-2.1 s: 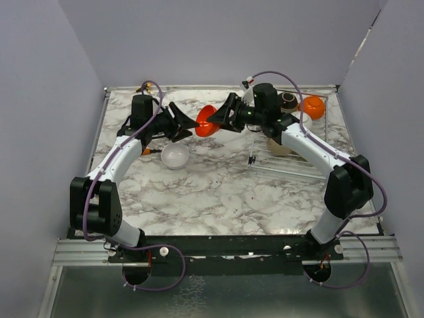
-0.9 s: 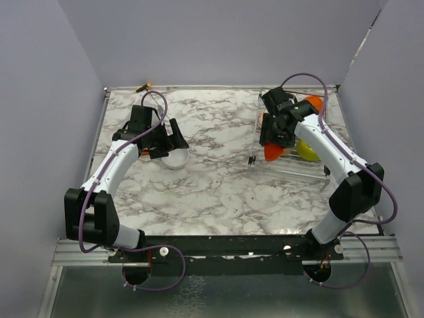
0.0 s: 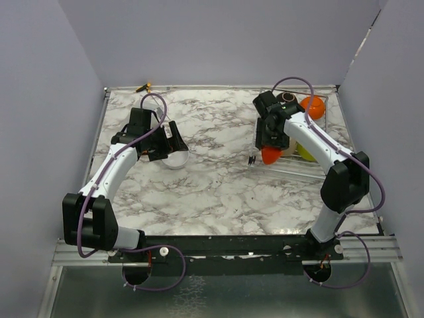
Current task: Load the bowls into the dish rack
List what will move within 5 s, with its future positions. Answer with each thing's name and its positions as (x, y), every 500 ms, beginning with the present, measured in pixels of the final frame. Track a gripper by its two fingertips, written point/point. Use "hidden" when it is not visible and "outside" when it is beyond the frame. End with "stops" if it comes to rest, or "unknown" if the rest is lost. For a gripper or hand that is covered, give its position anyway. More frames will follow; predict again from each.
robot's right gripper: (263, 149)/(279, 149) (267, 154)/(284, 154) (266, 159)/(282, 156) (264, 165)/(285, 158) (259, 161)/(280, 154) (253, 160)/(274, 150) (256, 160)/(270, 142) (255, 160)/(266, 141) (259, 162)/(269, 143) (261, 165)/(271, 146) (264, 160)/(271, 146)

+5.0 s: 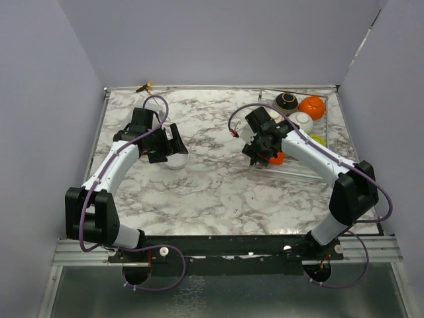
robot's right gripper: (264, 160)/(271, 146) (267, 163)/(277, 150) (267, 162)/(279, 152) (266, 159)/(281, 151) (265, 156)/(281, 152) (263, 154)/(282, 154) (259, 157)/(282, 156) (257, 158)/(281, 155) stops

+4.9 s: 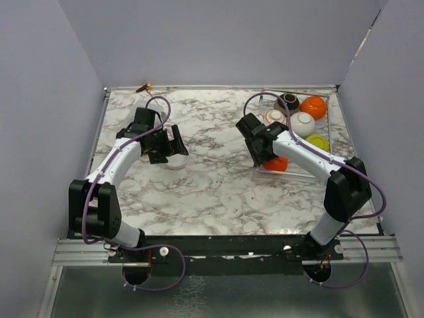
red-orange bowl: (275, 161) (276, 161) (286, 166) (289, 168) (290, 168) (279, 164) (273, 162) (273, 161) (270, 158) (264, 154) (263, 152)
red-patterned white bowl: (274, 121) (274, 121) (274, 120) (274, 119) (274, 119) (274, 119) (274, 119) (274, 119) (273, 117) (271, 113) (270, 113)
beige bowl: hidden hidden (288, 140) hidden (288, 140) (288, 140) (288, 140) (288, 140) (285, 138) (280, 135) (280, 134)
lime green bowl: (315, 146) (316, 146) (317, 145) (317, 144) hidden (316, 145) (316, 145) (316, 145) (313, 144) (309, 142) (307, 141)
robot's left gripper: (169, 161)/(188, 153) (169, 161)/(188, 153) (169, 160)/(188, 152) (170, 157)/(189, 150) (170, 154)/(189, 147) (163, 153)/(183, 145) (156, 155)/(176, 147) (154, 168)/(172, 161) (161, 170)/(170, 166) (166, 168)/(168, 167) (168, 167)/(168, 166)
robot's right gripper: (265, 161)/(279, 155) (266, 161)/(278, 155) (270, 162)/(280, 156) (267, 157)/(281, 149) (290, 156)/(311, 160) (278, 160)/(291, 165) (273, 150)/(290, 157) (325, 149)/(344, 161) (321, 161)/(335, 172) (312, 158)/(325, 170) (328, 148)/(345, 165)

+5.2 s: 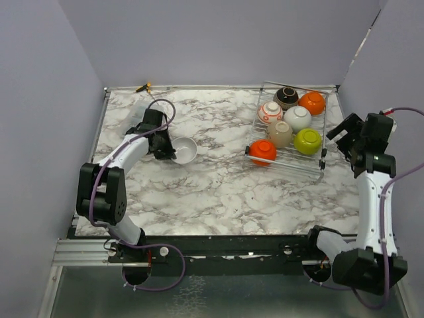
plain white bowl: (184, 150) (223, 135) (225, 138) (226, 138) (226, 137) (245, 136) (277, 134) (292, 149) (298, 152) stops
robot's left gripper: (175, 157)/(175, 157) (215, 140)/(215, 140) (219, 145)/(220, 144) (221, 145)/(222, 144) (221, 143)/(221, 143) (211, 142)/(225, 139) (186, 132)/(205, 128) (178, 137)/(197, 132) (169, 143)/(188, 137) stops
robot's right gripper: (330, 133)/(346, 149) (266, 130)/(277, 136) (235, 136)/(246, 144) (231, 137)/(238, 144) (229, 136)/(235, 143) (234, 129)/(241, 135) (272, 127)/(285, 131) (288, 145)/(303, 146) (291, 148)/(306, 147) (293, 151)/(307, 149) (291, 154)/(310, 152)

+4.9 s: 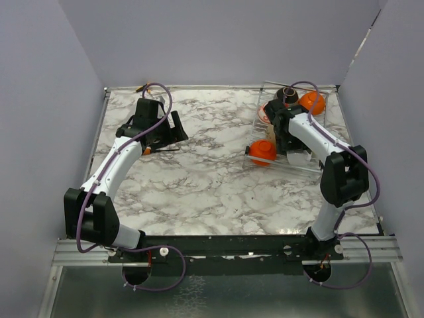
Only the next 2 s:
plain white bowl: (299, 154) (293, 159) stops
robot's left gripper: (167, 144)/(187, 137) (167, 143)/(186, 137) (167, 143)/(186, 137) (170, 135)/(189, 128) (145, 132)/(168, 124)
robot's right gripper: (290, 154)/(310, 152) (282, 152)/(305, 151) (280, 152)/(298, 152) (291, 144)/(312, 152) (313, 143)/(334, 156)

